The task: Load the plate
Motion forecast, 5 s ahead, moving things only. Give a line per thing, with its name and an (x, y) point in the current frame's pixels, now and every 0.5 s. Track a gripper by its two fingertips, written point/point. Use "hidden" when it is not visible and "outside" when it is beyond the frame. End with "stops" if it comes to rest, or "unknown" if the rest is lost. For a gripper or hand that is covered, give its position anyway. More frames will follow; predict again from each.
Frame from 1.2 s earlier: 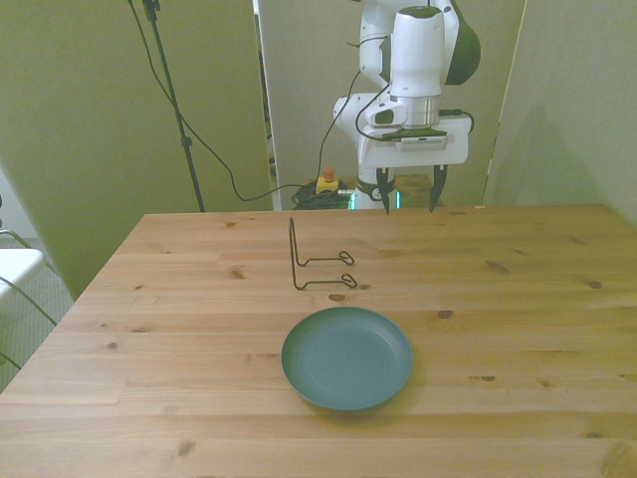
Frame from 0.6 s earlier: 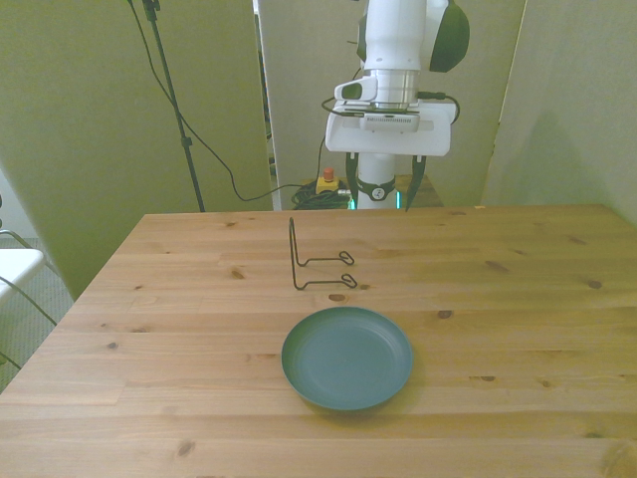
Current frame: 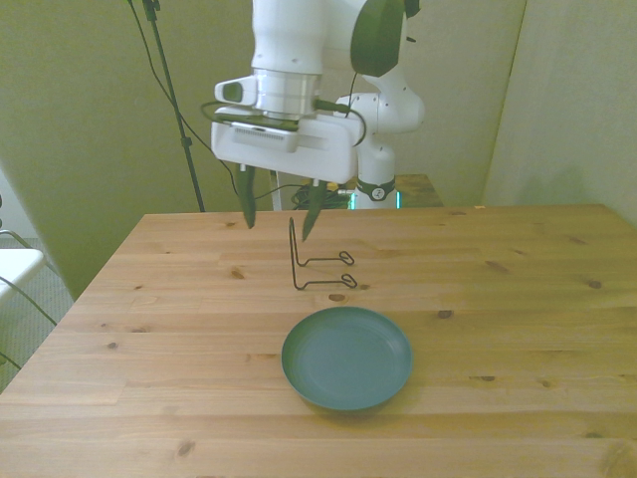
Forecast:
teal plate: (346, 358) (346, 358) (346, 358) (346, 358) (346, 358) (347, 358) (348, 358) (353, 359) (357, 360) (359, 347) (352, 282)
robot gripper: (251, 228)/(304, 241) (216, 256)/(266, 269) (219, 289)/(268, 301) (245, 328)/(294, 335) (274, 346)/(322, 349) (290, 350)/(335, 353) (293, 352)/(325, 355) (295, 347)/(318, 350) (298, 342)/(310, 345) (300, 324)/(304, 326) (299, 253)/(304, 254)

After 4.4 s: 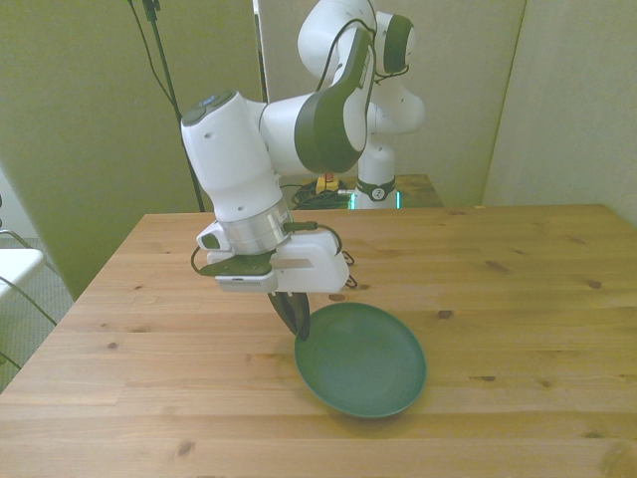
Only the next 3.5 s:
teal plate: (360, 361) (353, 295) (346, 230) (331, 195) (304, 204) (310, 229) (310, 234) (310, 237)
robot gripper: (300, 339)/(304, 341) (299, 267)/(304, 268) (299, 195)/(304, 196) (293, 154)/(299, 155) (281, 159)/(287, 162) (289, 183)/(295, 186) (287, 189)/(293, 192) (286, 192)/(292, 195)

